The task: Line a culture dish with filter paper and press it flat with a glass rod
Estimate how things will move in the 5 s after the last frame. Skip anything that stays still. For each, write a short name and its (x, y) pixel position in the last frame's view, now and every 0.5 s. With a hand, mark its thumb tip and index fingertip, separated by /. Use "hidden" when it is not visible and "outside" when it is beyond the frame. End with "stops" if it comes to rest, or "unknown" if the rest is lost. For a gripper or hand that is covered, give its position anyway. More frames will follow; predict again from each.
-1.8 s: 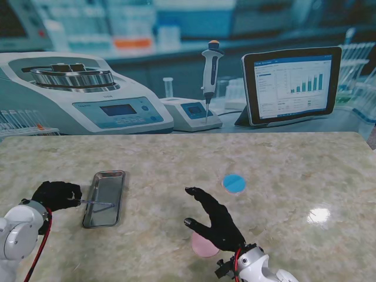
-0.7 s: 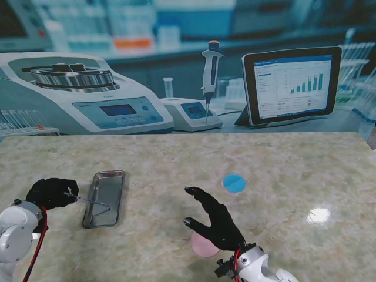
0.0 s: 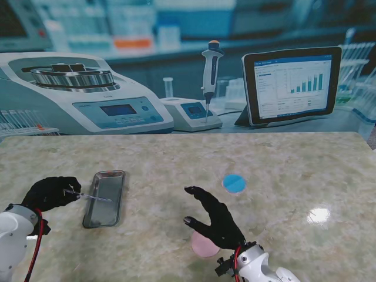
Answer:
glass rod: (88, 196) (110, 200) (131, 206) (145, 212) (152, 215) (154, 216) (156, 216) (157, 215) (158, 215) (159, 215) (159, 211)
left hand: (79, 196)/(80, 190) (101, 202)/(102, 194) (122, 207)/(123, 200) (135, 212)/(137, 206) (142, 215)/(143, 209) (144, 216)/(146, 210) (146, 216)/(147, 209) (147, 215)/(148, 209) (148, 215)/(149, 209) (149, 214)/(150, 208) (150, 212)/(151, 206)
right hand: (184, 220)/(185, 189) (191, 217)/(188, 189) (193, 217)/(187, 192) (188, 222)/(179, 200) (180, 230)/(168, 213) (174, 236)/(162, 222) (170, 238)/(159, 227) (167, 240)/(159, 231) (166, 236)/(165, 232) (164, 233)/(166, 230) (163, 234)/(165, 231)

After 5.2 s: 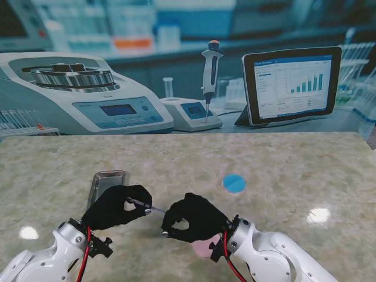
glass rod: (159, 210) (159, 211) (160, 211) (163, 209) (169, 206) (184, 199) (210, 190) (233, 179) (245, 176) (247, 183) (248, 185)
left hand: (150, 211)/(151, 205) (152, 211)/(152, 206) (152, 211)/(153, 206) (152, 209)/(157, 203) (148, 211)/(158, 189) (144, 214)/(150, 186) (145, 236)/(149, 202) (149, 250)/(153, 216) (149, 249)/(151, 215) (150, 243)/(151, 211) (151, 238)/(153, 208)
right hand: (163, 233)/(164, 230) (161, 228)/(166, 226) (160, 224)/(167, 221) (162, 219)/(170, 216) (167, 211)/(175, 211) (180, 204)/(186, 206) (205, 194)/(211, 196) (230, 182)/(234, 185) (239, 176)/(243, 179) (241, 182)/(245, 185) (242, 185)/(246, 187)

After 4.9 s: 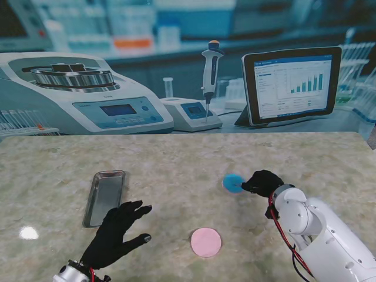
glass rod: (248, 186) (246, 182) (245, 179) (245, 183) (243, 180) (246, 182) (247, 185) (245, 182) (247, 186) (248, 190) (245, 182)
left hand: (150, 237)/(152, 207) (153, 240)/(157, 209) (156, 243)/(162, 212) (157, 245)/(163, 213) (158, 246)/(163, 213) (158, 246)/(164, 213) (159, 246)/(164, 213) (159, 246)/(164, 213) (158, 245)/(164, 213) stops

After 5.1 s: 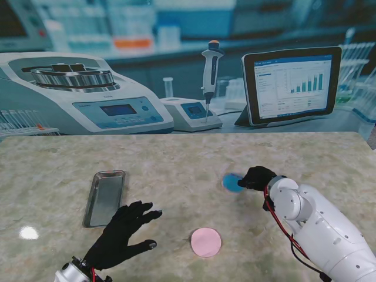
glass rod: (244, 180) (248, 188) (250, 194) (250, 190) (249, 190) (251, 192) (247, 189) (249, 192) (249, 192) (246, 190) (249, 193)
right hand: (238, 183)/(243, 185) (241, 192)/(246, 193) (244, 198)/(249, 198) (244, 194)/(248, 194) (243, 194)/(248, 194) (245, 196)/(249, 196) (241, 192)/(246, 193) (243, 197)/(248, 197) (243, 197)/(247, 197) (240, 194)/(245, 194) (243, 198)/(247, 198)

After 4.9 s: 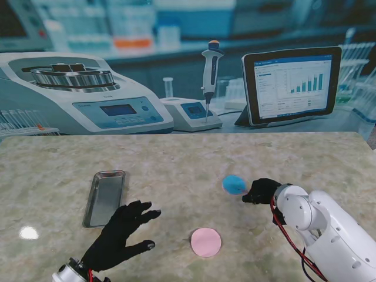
glass rod: (248, 193) (250, 192) (248, 189) (250, 189) (252, 188) (239, 191) (223, 194) (203, 206) (187, 215) (176, 220) (168, 224)
left hand: (154, 245)/(161, 211) (155, 244)/(162, 211) (155, 244)/(161, 211) (155, 244)/(161, 211) (155, 244)/(161, 210) (153, 242)/(160, 209) (152, 240)/(159, 208) (155, 244)/(165, 211) (158, 244)/(170, 211) (160, 239)/(171, 210) (161, 235)/(163, 217)
right hand: (243, 199)/(247, 199) (243, 197)/(248, 197) (241, 193)/(245, 193) (242, 193)/(246, 193) (242, 193)/(247, 193) (230, 197)/(236, 197) (216, 202)/(222, 201) (199, 215)/(205, 214) (184, 226)/(190, 224) (172, 231)/(179, 229) (162, 235)/(170, 231)

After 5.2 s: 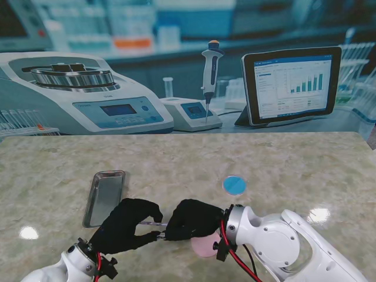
glass rod: (165, 224) (163, 226) (162, 225) (161, 225) (161, 226) (161, 226) (159, 224) (159, 222) (161, 221) stops
left hand: (162, 234)/(159, 221) (161, 234)/(156, 226) (158, 234)/(155, 227) (155, 232)/(152, 226) (153, 231)/(151, 225) (154, 231)/(151, 225) (154, 229)/(150, 223) (154, 227)/(149, 221) (153, 226)/(148, 220) (155, 224)/(147, 218) (156, 223)/(147, 217)
right hand: (159, 236)/(167, 232) (158, 236)/(165, 233) (156, 234)/(163, 231) (155, 233)/(162, 231) (152, 235)/(159, 233) (151, 238)/(158, 235) (152, 238)/(157, 234) (156, 237)/(157, 235) (160, 236)/(158, 239) (166, 234)/(162, 234) (169, 230)/(162, 229)

